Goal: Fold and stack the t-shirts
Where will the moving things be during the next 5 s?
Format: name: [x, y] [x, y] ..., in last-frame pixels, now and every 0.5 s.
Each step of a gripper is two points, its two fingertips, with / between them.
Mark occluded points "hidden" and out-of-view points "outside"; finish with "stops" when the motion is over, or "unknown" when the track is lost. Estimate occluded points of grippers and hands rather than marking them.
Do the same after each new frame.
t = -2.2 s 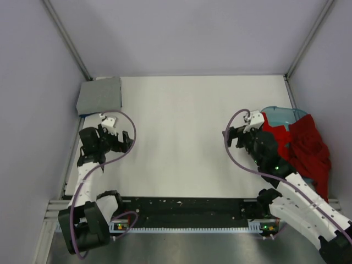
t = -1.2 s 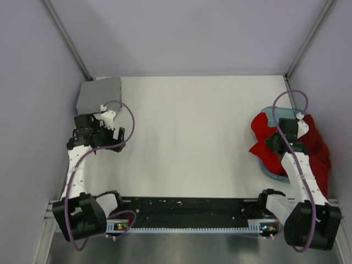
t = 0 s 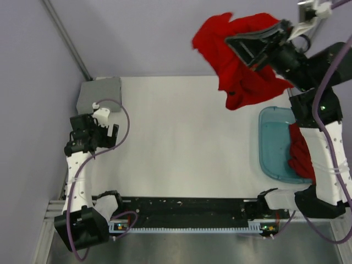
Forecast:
red t-shirt: [242, 61] [168, 150] [177, 159] [176, 160] [175, 161] [174, 160] [176, 149] [184, 136] [182, 137] [181, 119] [183, 109]
robot's left gripper: [96, 135]/[115, 140] [87, 131]/[107, 135] [115, 140]/[128, 152] [136, 145]/[145, 158] [152, 137]/[159, 147] [158, 144]/[159, 144] [146, 132]/[146, 132] [98, 114]/[98, 114] [101, 126]/[101, 126] [96, 63]/[96, 63] [123, 139]/[123, 139]
robot's right gripper: [225, 36]/[225, 36] [180, 118]/[180, 118] [196, 125]/[210, 117] [199, 151]/[210, 148] [189, 163]/[199, 164] [183, 161]/[186, 161] [199, 133]/[199, 133] [235, 120]/[236, 120] [234, 124]/[234, 124] [227, 57]/[227, 57] [221, 139]/[224, 138]

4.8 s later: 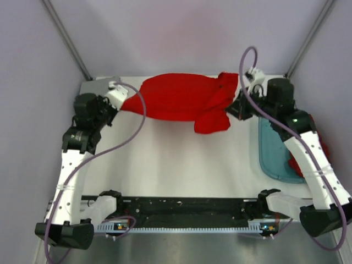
red t-shirt: [184, 101] [180, 124] [179, 131] [178, 131] [175, 132] [174, 135] [173, 131] [175, 75] [182, 108] [181, 147] [180, 147]
robot's left gripper: [112, 107]/[112, 107] [124, 157]/[124, 157] [121, 156]/[121, 156] [121, 158]/[121, 158] [117, 159]/[117, 159] [117, 163]/[117, 163] [115, 159]/[115, 159] [90, 43]/[90, 43] [106, 106]/[106, 106] [113, 171]/[113, 171] [115, 155]/[115, 155]
robot's right gripper: [225, 108]/[226, 108] [222, 151]/[232, 151] [192, 179]/[202, 170] [191, 175]/[191, 174] [214, 161]/[214, 161] [229, 167]/[230, 167] [233, 160]/[233, 160] [256, 32]/[257, 32] [247, 124]/[247, 124] [232, 186]/[232, 186] [230, 163]/[231, 163]

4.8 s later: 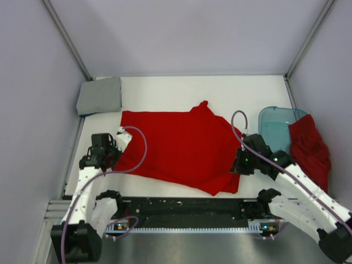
red t-shirt: [180, 148] [180, 144] [180, 141] stops
robot's left gripper: [113, 159]/[113, 159] [117, 152]/[117, 152] [116, 148]/[116, 148] [114, 150]/[118, 151] [106, 141]/[118, 147] [109, 151]/[119, 158] [109, 153]/[119, 159] [107, 152]/[118, 159] [107, 153]/[118, 160] [114, 154]/[123, 167] [118, 156]/[124, 168]
robot's right gripper: [230, 171]/[231, 171] [227, 145]/[227, 145] [233, 139]/[234, 139] [232, 140]/[232, 140] [212, 139]/[222, 137] [210, 154]/[216, 153] [209, 158]/[211, 157] [206, 143]/[206, 143] [198, 137]/[203, 135] [212, 141]/[227, 139] [231, 171]/[248, 178]

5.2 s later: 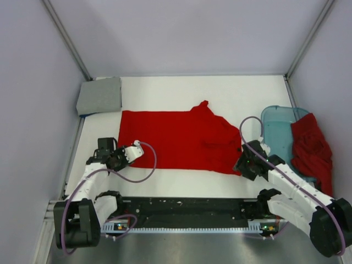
red t-shirt: [180, 141] [179, 138] [179, 141] [179, 135] [182, 92] [185, 117] [183, 152] [180, 159] [178, 161] [178, 159] [178, 151]
robot's left gripper: [121, 159]/[123, 165] [118, 160]/[118, 160] [93, 128]/[93, 128] [87, 115]/[87, 115] [95, 65]/[95, 65] [115, 120]/[115, 120] [115, 168]/[115, 168] [106, 177]/[108, 188] [105, 152]/[110, 162] [109, 158]/[116, 166] [107, 152]/[116, 160]
robot's right gripper: [235, 169]/[243, 174] [236, 165]/[237, 165] [254, 137]/[254, 137] [261, 118]/[262, 118] [257, 58]/[257, 58] [244, 144]/[244, 144] [235, 187]/[235, 187] [234, 195]/[243, 199] [228, 163]/[238, 165] [225, 162]/[231, 163] [228, 146]/[237, 147]

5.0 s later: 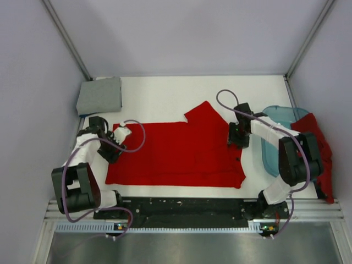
red t-shirt: [178, 151] [178, 151] [178, 151] [178, 151] [178, 152] [177, 154] [175, 164] stops
robot's left gripper: [107, 153]/[116, 161] [107, 115]/[115, 124] [110, 116]/[117, 124] [113, 121]/[117, 126] [118, 128]/[118, 128] [114, 135]/[114, 135] [110, 148]/[110, 148] [107, 151]/[108, 153] [102, 144]/[106, 153] [110, 138]/[116, 147] [112, 138]/[118, 147]
robot's right gripper: [228, 146]/[237, 148] [209, 89]/[220, 90] [196, 101]/[204, 102] [201, 104]/[209, 103] [206, 108]/[206, 108] [218, 130]/[218, 130] [228, 162]/[228, 162] [226, 169]/[227, 170] [222, 168]/[224, 168] [206, 159]/[206, 159] [201, 178]/[201, 178]

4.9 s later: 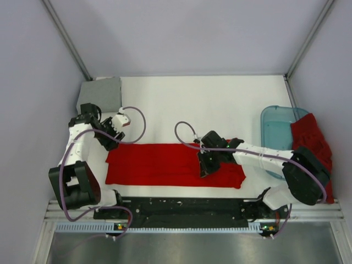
red t-shirt: [175, 164] [175, 164] [177, 162] [182, 144] [183, 142] [184, 135] [184, 135] [184, 135] [184, 136] [185, 138] [188, 129]
robot's left gripper: [112, 138]/[118, 147] [111, 138]/[118, 147] [108, 145]/[115, 152] [111, 144]/[118, 151] [123, 147]/[128, 153] [141, 164]/[143, 174] [144, 164]/[143, 176] [143, 167]/[140, 178] [143, 171]/[143, 171] [142, 178]/[142, 178] [153, 149]/[153, 149]
robot's right gripper: [201, 176]/[201, 176] [210, 160]/[215, 159] [230, 145]/[232, 145] [219, 103]/[224, 104] [234, 126]/[236, 127] [215, 98]/[221, 100] [192, 123]/[201, 113] [183, 197]/[178, 179] [178, 192]/[171, 178] [181, 190]/[181, 190] [192, 158]/[192, 157]

